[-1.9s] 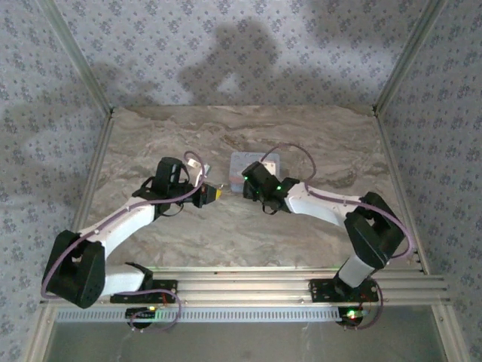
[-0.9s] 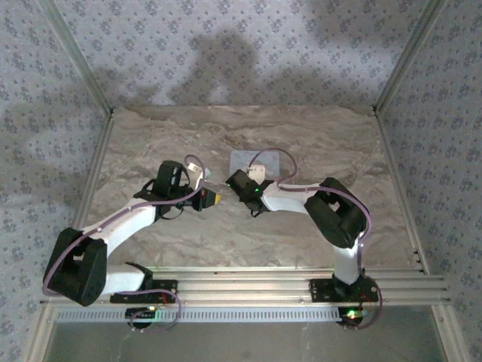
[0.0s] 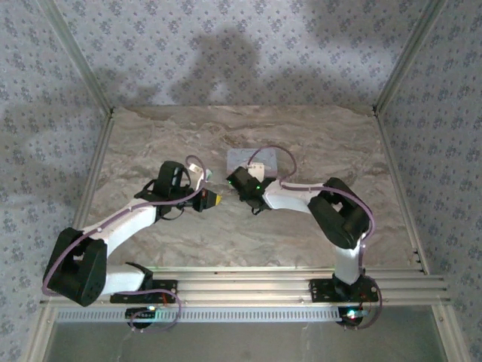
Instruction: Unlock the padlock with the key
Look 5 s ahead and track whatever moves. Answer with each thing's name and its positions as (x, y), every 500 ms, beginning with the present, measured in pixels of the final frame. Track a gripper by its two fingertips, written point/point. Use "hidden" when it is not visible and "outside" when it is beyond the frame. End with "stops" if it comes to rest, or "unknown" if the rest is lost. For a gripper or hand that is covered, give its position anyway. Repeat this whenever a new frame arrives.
translucent plastic box: (252, 169) (247, 176) (243, 178) stops
small silver key: (221, 194) (224, 202) (227, 204) (229, 206) (231, 206) (232, 203) stops
robot's left gripper: (219, 198)/(219, 198) (222, 206)/(222, 207) (226, 214)/(226, 214) (228, 209)/(229, 209) (229, 210)/(229, 210) (231, 208)/(231, 208) stops
robot's right gripper: (251, 188)/(255, 188) (246, 196)/(251, 196) (238, 197)/(242, 198) (234, 199)/(238, 200) stops

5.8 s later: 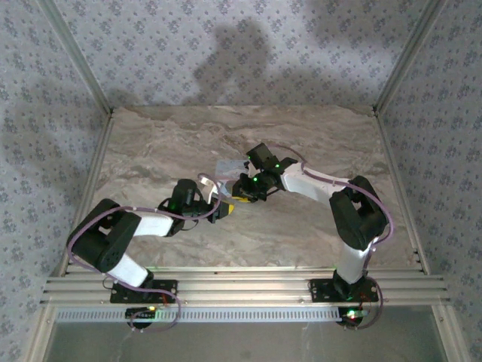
small silver key: (234, 202) (234, 202) (234, 202) (233, 202) (233, 201) (233, 200) (233, 198) (233, 199) (231, 199) (225, 198) (225, 193)
robot's left gripper: (232, 206)/(233, 207) (232, 206)/(232, 206) (232, 206)/(232, 206) (232, 206)/(232, 206) (231, 204)/(231, 204) (231, 203)/(231, 203) (230, 202)/(230, 202) (233, 203)/(233, 203) (230, 203)/(230, 203) (224, 202)/(224, 202) (219, 198)/(219, 198)
robot's right gripper: (234, 197)/(237, 198) (234, 196)/(238, 198) (234, 196)/(238, 198) (234, 196)/(238, 198) (234, 197)/(237, 198) (234, 196)/(238, 198) (233, 196)/(237, 197) (232, 194)/(235, 196) (232, 194)/(235, 196) (236, 194)/(239, 195) (239, 195)/(249, 196)

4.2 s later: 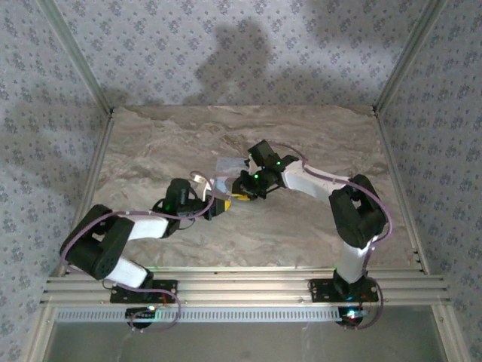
small silver key: (230, 198) (221, 198) (227, 190) (229, 193) (231, 195) (231, 190) (231, 180) stops
robot's left gripper: (228, 203)/(229, 203) (220, 203)/(220, 203) (224, 195)/(224, 195) (228, 195)/(228, 195) (228, 196)/(228, 196) (223, 186)/(226, 189) (227, 176)/(229, 178) (229, 177)/(230, 179) stops
robot's right gripper: (233, 194)/(237, 196) (235, 196)/(244, 198) (235, 184)/(243, 184) (228, 187)/(231, 186) (228, 188)/(229, 188) (232, 183)/(232, 183) (233, 172)/(233, 172) stops

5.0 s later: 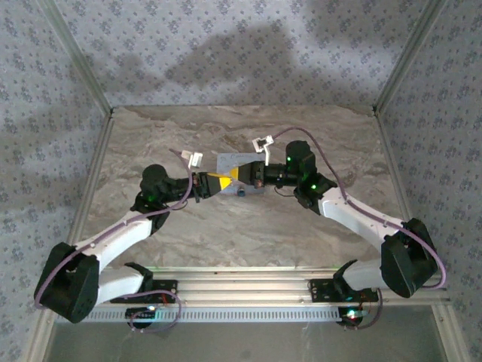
small silver key: (232, 178) (229, 181) (226, 183) (218, 189) (208, 198) (208, 203) (209, 204) (211, 205) (214, 205) (220, 203) (225, 199)
robot's left gripper: (229, 180)/(229, 180) (228, 180)/(229, 181) (227, 181)/(227, 181) (216, 192)/(217, 192) (205, 204)/(205, 204) (205, 207)/(205, 207) (206, 210)/(206, 210) (206, 210)/(206, 210) (209, 209)/(209, 209) (218, 206)/(218, 206) (221, 202)/(222, 202)
robot's right gripper: (231, 172)/(231, 172) (231, 172)/(231, 172) (230, 172)/(232, 172) (242, 176)/(253, 177) (235, 197)/(248, 197) (236, 191)/(247, 191) (237, 191)/(246, 191) (242, 188)/(243, 188) (241, 190)/(242, 190) (234, 192)/(236, 193) (234, 187)/(235, 188)

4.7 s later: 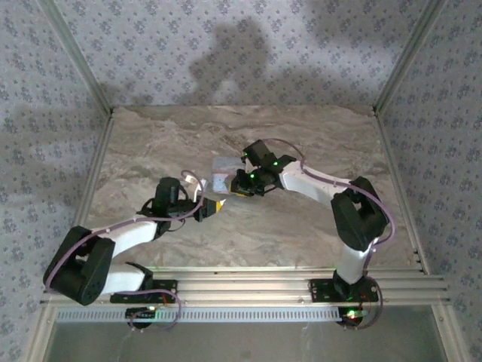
small silver key: (223, 201) (226, 197) (229, 193) stops
robot's left gripper: (220, 204)/(220, 204) (224, 200)/(224, 200) (226, 197)/(227, 197) stops

